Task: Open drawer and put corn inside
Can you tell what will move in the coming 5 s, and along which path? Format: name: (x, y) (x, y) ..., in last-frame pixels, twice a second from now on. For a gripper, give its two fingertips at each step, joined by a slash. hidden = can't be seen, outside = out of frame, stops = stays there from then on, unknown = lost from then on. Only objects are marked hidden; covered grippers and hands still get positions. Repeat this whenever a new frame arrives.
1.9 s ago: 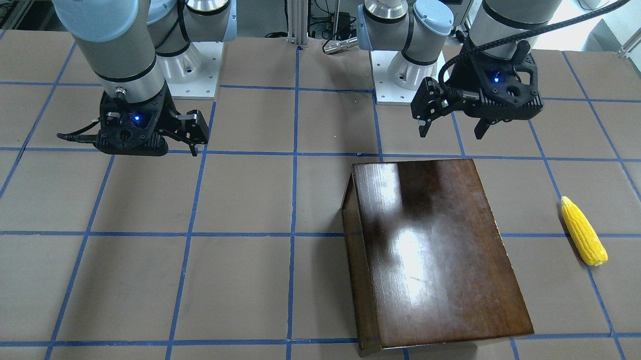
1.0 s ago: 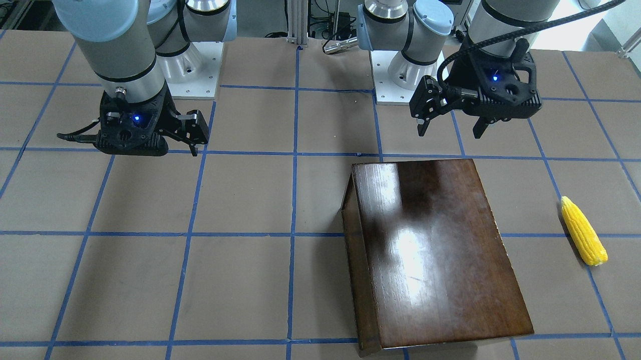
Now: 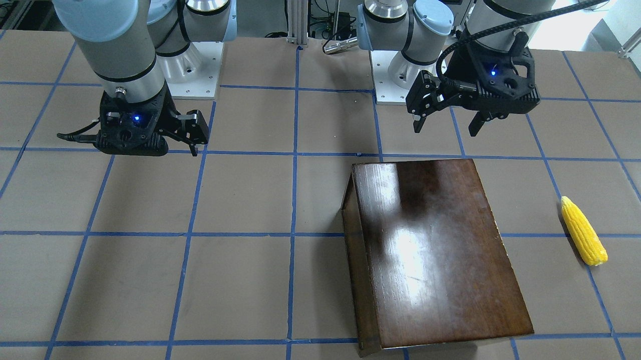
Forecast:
robot's left gripper: (467, 134)/(417, 131) (470, 139)/(420, 136) (510, 152)/(462, 150) (547, 173)/(500, 171) (558, 202)/(514, 201) (558, 224)/(516, 223) (556, 232)/(516, 233) (546, 235)/(508, 236) (541, 238)/(504, 239) (539, 239)/(504, 240) (535, 240)/(501, 241)

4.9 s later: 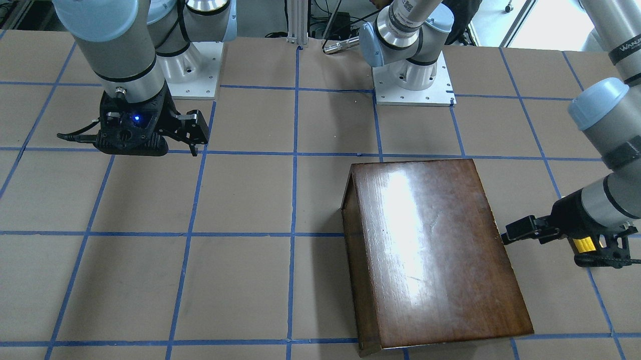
wooden drawer with dark front: hidden hidden hidden hidden hidden hidden hidden (441, 246) (443, 246) (447, 246) (454, 246)
robot's left gripper: (536, 240)/(502, 240) (531, 242)/(498, 242) (529, 245)/(496, 243) (530, 246)/(497, 244) (528, 247)/(495, 244) (529, 247)/(496, 244) (525, 247)/(493, 244) (522, 247)/(491, 244) (522, 247)/(492, 245) (525, 248)/(495, 247) (534, 247)/(504, 247)

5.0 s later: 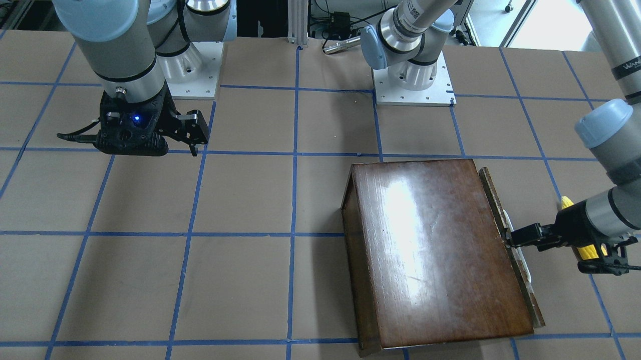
wooden drawer with dark front: (455, 246) (462, 246) (466, 246) (469, 246) (476, 246) (483, 246) (485, 246) (487, 246) (489, 246) stops
robot's left gripper: (534, 247)/(504, 247) (541, 247)/(512, 247) (545, 246)/(516, 246) (548, 245)/(518, 245) (556, 243)/(526, 243) (560, 242)/(532, 242) (563, 241)/(535, 241) (565, 241)/(536, 241) (565, 241)/(536, 241) (568, 240)/(540, 240) (570, 240)/(541, 240)

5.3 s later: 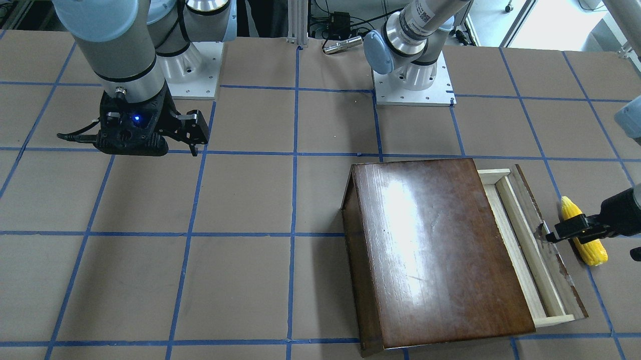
yellow corn cob: (584, 231) (584, 231) (584, 231) (584, 231) (584, 231) (584, 231) (584, 231) (584, 231) (588, 229) (598, 222) (609, 216)
robot's left gripper: (576, 241)/(546, 241) (584, 239)/(554, 239) (605, 230)/(571, 230) (623, 224)/(587, 224) (615, 231)/(582, 234) (609, 237)/(578, 240) (603, 240)/(573, 242) (593, 242)/(574, 244) (588, 242)/(579, 242) (593, 238)/(584, 238) (612, 229)/(603, 230)

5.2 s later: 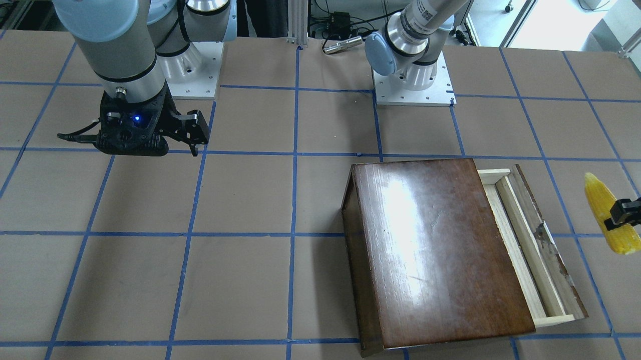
yellow corn cob: (612, 214) (582, 218) (552, 222) (529, 226) (526, 228) (520, 235) (516, 240) stops
robot's left gripper: (615, 227)/(605, 227) (575, 227)/(563, 227) (540, 234)/(529, 234) (534, 239)/(523, 239) (533, 240)/(520, 241) (549, 233)/(518, 235) (563, 209)/(518, 210) (532, 172)/(482, 168) (479, 135)/(429, 129) (466, 136)/(415, 130) (467, 134)/(417, 131)

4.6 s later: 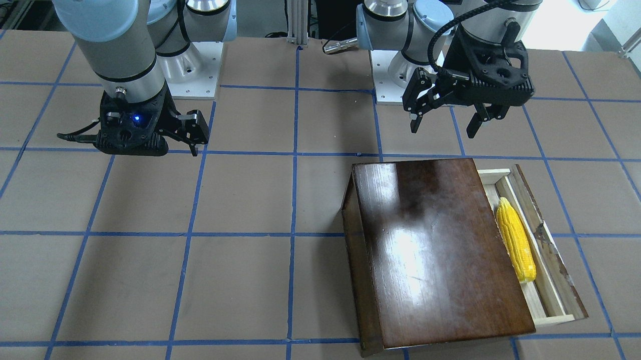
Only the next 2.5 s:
robot's left gripper: (465, 136)/(414, 131) (469, 132)/(419, 130) (471, 133)/(421, 132) (469, 136)/(419, 134) (473, 144)/(423, 143) (473, 149)/(425, 150)

